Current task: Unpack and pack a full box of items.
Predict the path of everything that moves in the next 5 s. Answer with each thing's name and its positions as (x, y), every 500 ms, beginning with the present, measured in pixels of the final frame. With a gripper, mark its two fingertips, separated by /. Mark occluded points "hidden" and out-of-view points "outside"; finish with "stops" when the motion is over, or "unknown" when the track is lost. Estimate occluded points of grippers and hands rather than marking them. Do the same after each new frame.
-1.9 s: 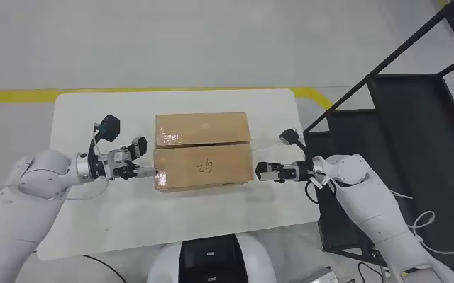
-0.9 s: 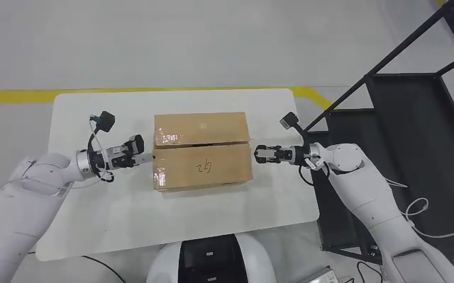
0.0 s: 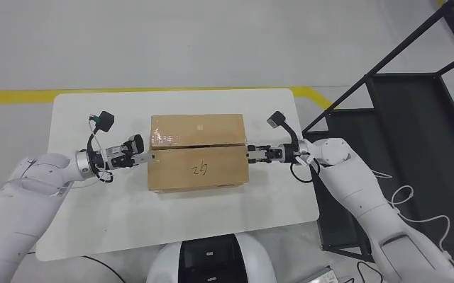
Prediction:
robot's left gripper: (146, 141)/(152, 158) (146, 141)/(152, 158) (150, 141)/(155, 160) (154, 149)/(155, 163) (155, 153)/(154, 161) (158, 157)/(154, 163) (162, 141)/(156, 141) (170, 103)/(168, 106) (169, 85)/(182, 84) (160, 93)/(184, 93) (138, 83)/(153, 88)
robot's right gripper: (249, 155)/(244, 155) (244, 195)/(233, 191) (227, 217)/(231, 206) (236, 221)/(232, 207) (240, 221)/(234, 208) (237, 223)/(231, 210) (239, 218)/(232, 206) (240, 216)/(233, 204) (243, 216)/(236, 204) (245, 216)/(237, 204) (236, 182)/(231, 178)

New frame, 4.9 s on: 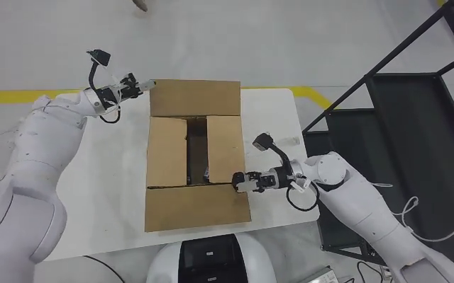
robot's left gripper: (139, 80)/(155, 85) (135, 118)/(143, 132) (140, 134)/(142, 156) (145, 133)/(149, 155) (117, 129)/(121, 147) (105, 127)/(107, 145) (78, 123)/(74, 142) (92, 114)/(86, 137) (123, 129)/(129, 137) (132, 138)/(139, 141) (139, 124)/(143, 143)
robot's right gripper: (239, 189)/(233, 184) (205, 147)/(220, 150) (193, 147)/(212, 153) (179, 151)/(202, 157) (163, 156)/(190, 168) (146, 154)/(165, 157) (107, 173)/(135, 166) (102, 179)/(133, 168) (108, 183)/(132, 169) (177, 172)/(181, 156) (213, 150)/(215, 152)

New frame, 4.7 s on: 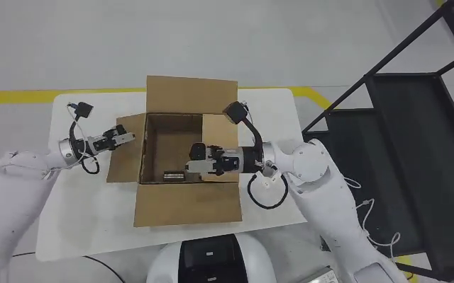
robot's left gripper: (129, 131)/(133, 137) (158, 132)/(163, 157) (192, 145)/(201, 159) (196, 143)/(206, 143) (208, 141)/(224, 133) (230, 141)/(233, 139) (251, 141)/(256, 142) (252, 132)/(258, 126) (198, 115)/(190, 114) (147, 128)/(129, 128) (118, 146)/(75, 142)
robot's right gripper: (189, 169)/(191, 155) (229, 142)/(230, 151) (266, 138)/(257, 152) (265, 138)/(257, 152) (265, 138)/(257, 152) (265, 138)/(257, 152) (275, 159)/(259, 172) (270, 147)/(259, 165) (267, 139)/(266, 161) (255, 136)/(261, 157) (205, 144)/(232, 149)

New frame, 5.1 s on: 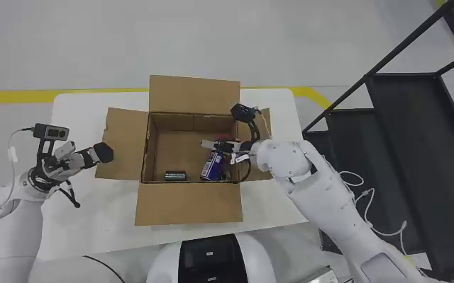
blue spray can with red cap: (216, 158) (217, 158) (217, 158) (217, 158) (217, 158) (217, 158) (217, 158) (216, 158) (214, 157) (211, 156) (204, 155)
robot's right gripper: (200, 143)/(230, 147) (198, 141)/(232, 151) (194, 143)/(227, 156) (194, 143)/(227, 156) (194, 143)/(227, 156) (194, 143)/(227, 156) (194, 143)/(227, 156) (193, 144)/(226, 157) (190, 150)/(224, 163) (189, 147)/(222, 160) (197, 151)/(216, 158)

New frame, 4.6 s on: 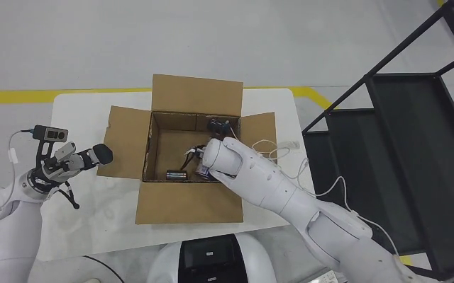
blue spray can with red cap: (210, 156) (203, 155) (196, 154) (186, 147) (232, 146) (243, 148) (270, 127) (283, 126) (295, 124) (305, 123) (308, 123)
robot's right gripper: (189, 148)/(222, 160) (198, 153)/(215, 159) (186, 156)/(205, 159) (175, 152)/(193, 149) (226, 154)/(229, 145) (239, 156)/(238, 146) (269, 135)/(263, 127) (309, 129)/(297, 121) (309, 129)/(297, 121) (309, 129)/(297, 121) (311, 130)/(302, 121)

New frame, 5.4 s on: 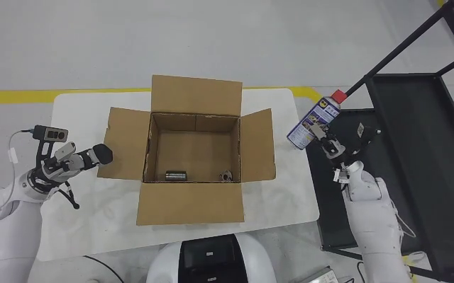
blue spray can with red cap: (316, 120) (311, 136) (311, 137) (315, 121) (307, 120) (300, 120) (297, 123) (297, 126) stops
robot's right gripper: (312, 124)/(312, 118) (302, 139)/(312, 133) (302, 140)/(312, 134) (305, 121)/(319, 119) (297, 120)/(313, 118) (290, 121)/(306, 119) (287, 125)/(303, 123) (286, 131)/(302, 128) (286, 133)/(303, 130) (280, 134)/(312, 129) (286, 127)/(303, 124)

